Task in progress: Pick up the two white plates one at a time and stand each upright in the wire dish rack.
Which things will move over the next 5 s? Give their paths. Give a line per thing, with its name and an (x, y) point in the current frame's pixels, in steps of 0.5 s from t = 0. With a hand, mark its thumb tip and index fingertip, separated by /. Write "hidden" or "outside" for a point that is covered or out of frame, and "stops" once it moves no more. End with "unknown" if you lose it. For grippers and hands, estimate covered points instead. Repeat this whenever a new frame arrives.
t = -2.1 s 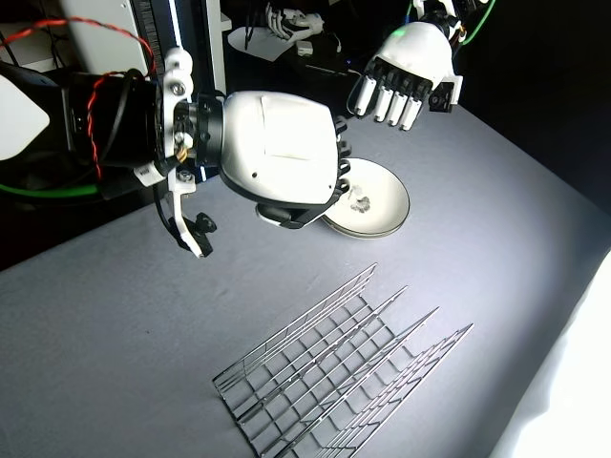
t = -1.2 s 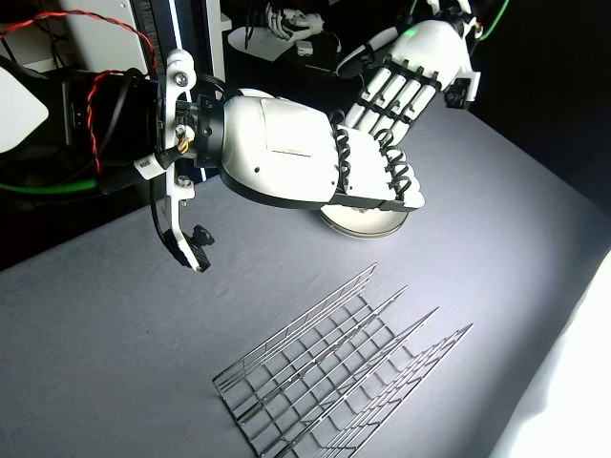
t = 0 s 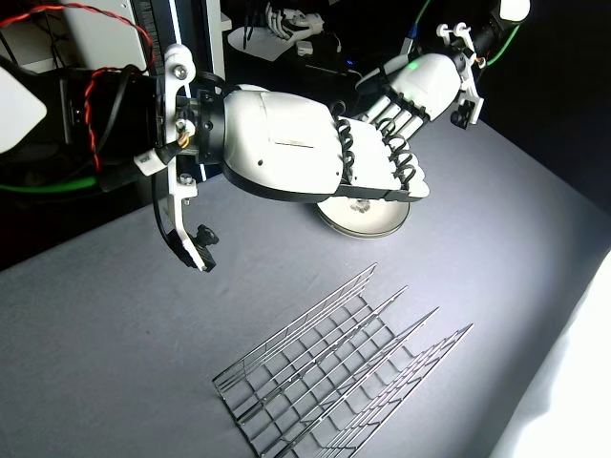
white plate: (363, 197) (363, 197) (363, 197) (363, 197) (363, 197) (360, 198) (352, 201) stops
left robot hand: (296, 112) (281, 126) (283, 151) (297, 162) (295, 167) (291, 175) (289, 183) (283, 207) (277, 234) (281, 231) (287, 237)
right robot hand: (357, 88)/(348, 140) (360, 107)/(351, 157) (371, 122)/(362, 177) (378, 123)/(372, 177) (377, 124)/(367, 179) (369, 130)/(357, 184) (356, 141)/(346, 192) (351, 146)/(342, 196) stops

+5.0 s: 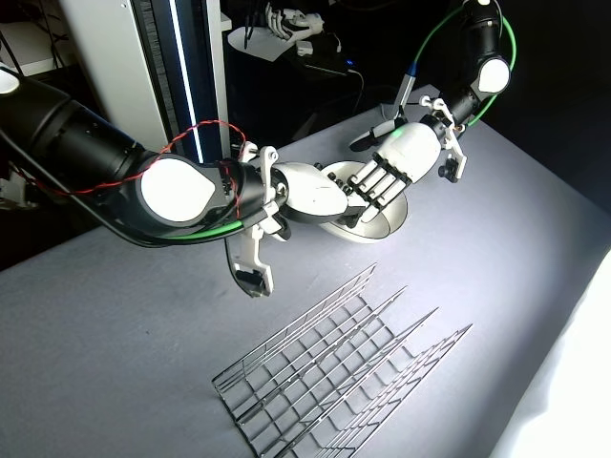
white plate: (347, 202) (347, 202) (345, 200) (348, 200) (360, 194) (381, 182) (398, 176) (409, 174) (412, 202) (412, 237) (412, 273)
left robot hand: (287, 237) (303, 223) (315, 209) (322, 211) (342, 199) (367, 178) (383, 167) (394, 163) (394, 188) (391, 219) (388, 251)
right robot hand: (350, 147)/(342, 197) (350, 147)/(342, 197) (356, 145)/(349, 196) (380, 130)/(381, 185) (406, 107)/(422, 163) (421, 100)/(445, 158) (424, 101)/(447, 159) (423, 101)/(446, 160) (415, 104)/(436, 162) (406, 107)/(424, 165) (396, 111)/(411, 168)

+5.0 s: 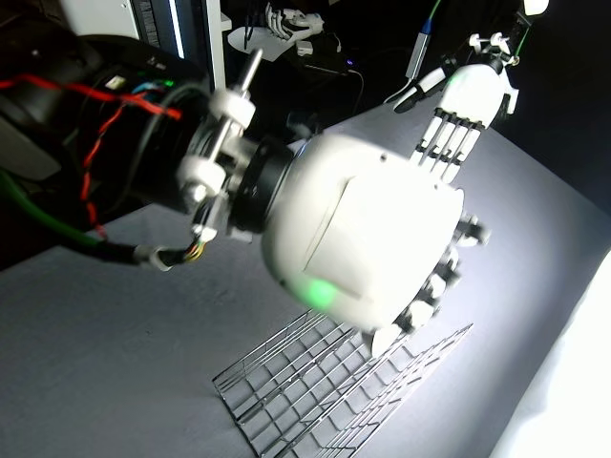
white plate: (412, 273) (385, 304) (354, 349) (329, 374) (326, 380) stops
white plate: hidden (360, 199) (360, 199) (360, 199) (360, 199) (367, 195) (375, 191) stops
left robot hand: (388, 251) (361, 289) (329, 331) (303, 347) (304, 301) (311, 253) (318, 232) (323, 219) (323, 207) (334, 203) (340, 211)
right robot hand: (396, 111)/(411, 168) (382, 117)/(392, 174) (375, 122)/(384, 181) (369, 126)/(378, 184) (369, 128)/(380, 186) stops

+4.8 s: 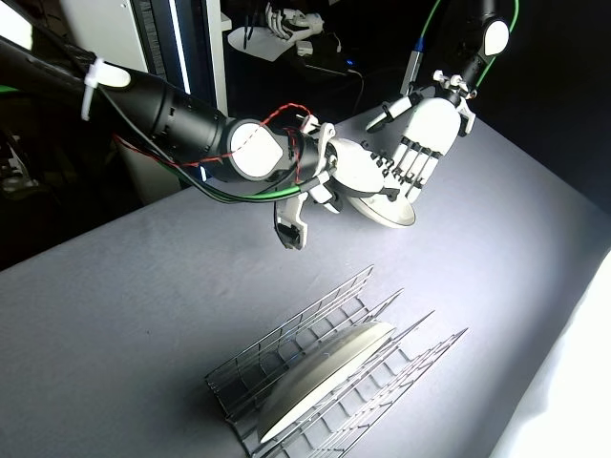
white plate: (375, 191) (375, 191) (378, 187) (378, 183) (377, 178) (396, 161) (405, 170) (404, 210) (384, 256) (367, 287) (359, 295)
left robot hand: (338, 210) (343, 213) (350, 204) (356, 188) (362, 172) (380, 150) (388, 152) (383, 190) (364, 233) (348, 262) (339, 272)
right robot hand: (368, 131)/(382, 189) (368, 131)/(382, 189) (368, 131)/(383, 189) (388, 118)/(408, 177) (408, 105)/(432, 164) (418, 102)/(443, 163) (419, 103)/(443, 165) (413, 105)/(439, 164) (412, 106)/(438, 165) stops

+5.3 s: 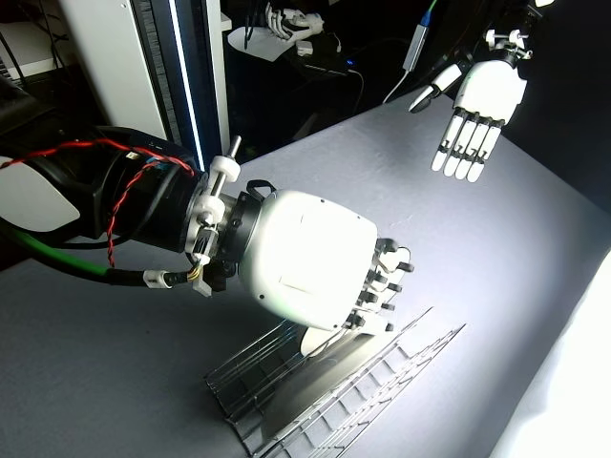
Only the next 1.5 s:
left robot hand: (333, 278) (346, 238) (358, 199) (368, 167)
right robot hand: (411, 112)/(435, 169) (410, 112)/(433, 165) (408, 113)/(430, 161) (408, 114)/(428, 157)

